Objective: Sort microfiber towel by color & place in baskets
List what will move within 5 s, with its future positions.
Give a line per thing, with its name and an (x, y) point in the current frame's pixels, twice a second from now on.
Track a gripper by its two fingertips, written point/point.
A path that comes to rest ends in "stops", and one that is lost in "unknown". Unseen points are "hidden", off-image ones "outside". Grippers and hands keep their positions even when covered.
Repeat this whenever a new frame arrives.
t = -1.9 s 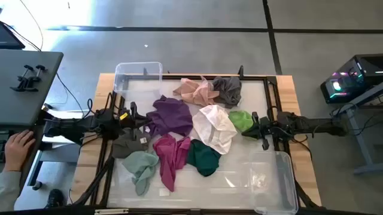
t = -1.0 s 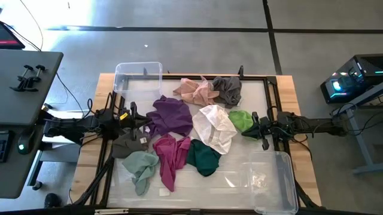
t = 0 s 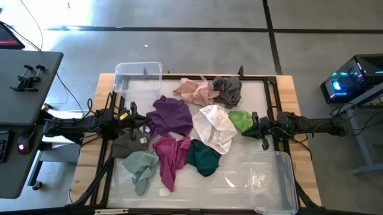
lime green towel: (248, 124) (248, 124) (248, 124) (248, 124) (248, 124) (248, 124) (248, 124) (248, 125) (245, 119) (242, 128) (246, 155)
robot's right gripper: (242, 134)/(242, 134) (242, 134)/(242, 134) (242, 134)/(242, 134) (242, 134)/(242, 134) (245, 118)/(244, 118) (240, 123)/(241, 119) (247, 131)/(252, 122) (248, 135)/(254, 128) (247, 124)/(247, 124) (246, 117)/(247, 116) (253, 157)/(253, 156)

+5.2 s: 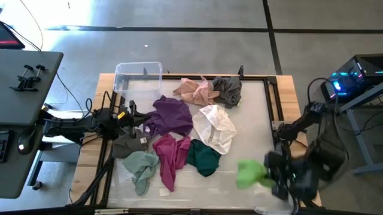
lime green towel: (254, 174) (263, 185) (265, 182) stops
white towel: (215, 128) (215, 128) (215, 128) (215, 128) (215, 128) (215, 128) (215, 128) (215, 129) (215, 131) (222, 136) (243, 147)
robot's right gripper: (265, 176)/(265, 175) (274, 187)/(274, 186) (278, 177)/(280, 174) (277, 179)/(283, 171) (261, 174)/(266, 166) (235, 156)/(237, 147) (214, 132)/(219, 121) (214, 118)/(220, 111) (215, 126)/(216, 125) (227, 128)/(227, 128) (243, 135)/(243, 135)

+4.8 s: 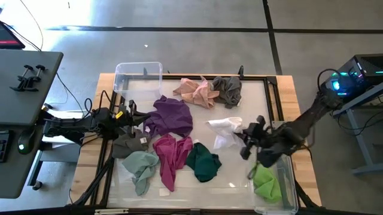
white towel: (228, 132) (264, 168) (274, 178) (273, 182) (270, 182) (269, 182) (269, 181) (269, 178) stops
robot's right gripper: (235, 131)/(235, 131) (263, 154)/(263, 153) (276, 167)/(277, 167) (265, 173)/(266, 171) (261, 180)/(265, 174) (272, 176)/(274, 173) (265, 178)/(266, 177) (269, 174)/(269, 174) (263, 171)/(265, 168) (277, 180)/(281, 173) (240, 150)/(243, 142)

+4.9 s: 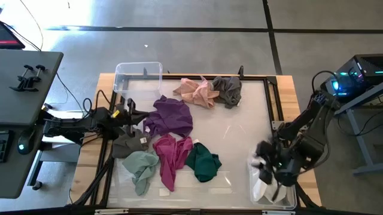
gray towel: (130, 143) (130, 143) (130, 143) (130, 143) (130, 142) (130, 142) (130, 142) (128, 110) (125, 72) (131, 67) (140, 79)
robot's left gripper: (149, 114)/(149, 114) (149, 110)/(149, 110) (158, 111)/(158, 111) (160, 134)/(160, 134) (137, 143)/(138, 144) (130, 140)/(140, 147) (132, 139)/(137, 143) (132, 125)/(133, 126) (141, 74)/(142, 75) (140, 71)/(141, 72) (134, 72)/(142, 76)
robot's right gripper: (251, 163)/(253, 156) (209, 138)/(211, 129) (202, 136)/(205, 127) (198, 145)/(200, 135) (199, 151)/(199, 141) stops

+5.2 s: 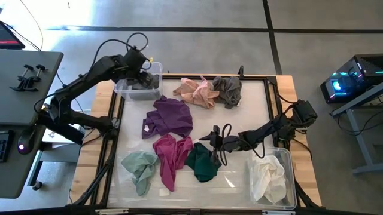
purple towel: (169, 118) (169, 118) (169, 118) (169, 118) (169, 118) (173, 116) (177, 120) (167, 108) (154, 91) (141, 73) (142, 76)
robot's left gripper: (137, 71)/(144, 76) (173, 106)/(176, 113) (167, 120)/(172, 125) (166, 119)/(173, 126) (170, 117)/(176, 123) (170, 119)/(175, 123) (178, 125)/(178, 125) (175, 92)/(175, 92) (144, 63)/(144, 63) (149, 79)/(149, 79) (148, 71)/(150, 75)
robot's right gripper: (198, 150)/(199, 140) (201, 148)/(203, 139) (205, 145)/(207, 135) stops

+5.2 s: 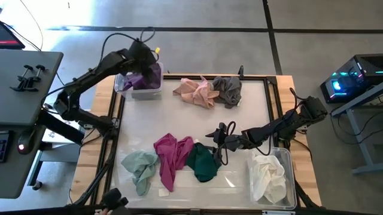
purple towel: (143, 76) (143, 78) (142, 81) (142, 83) (142, 84) (142, 85) (140, 85) stops
clear plastic bin: (139, 81) (139, 82) (140, 83) (140, 84) (140, 86) (140, 87) (139, 88) stops
robot's left gripper: (148, 64)/(151, 69) (152, 69)/(153, 70) (150, 80)/(150, 80) (143, 72)/(145, 74) (140, 77)/(140, 77) (136, 86)/(136, 86) (131, 84)/(131, 84) (129, 66)/(129, 66) (126, 71)/(126, 71) (131, 74)/(131, 74) (135, 79)/(135, 79)

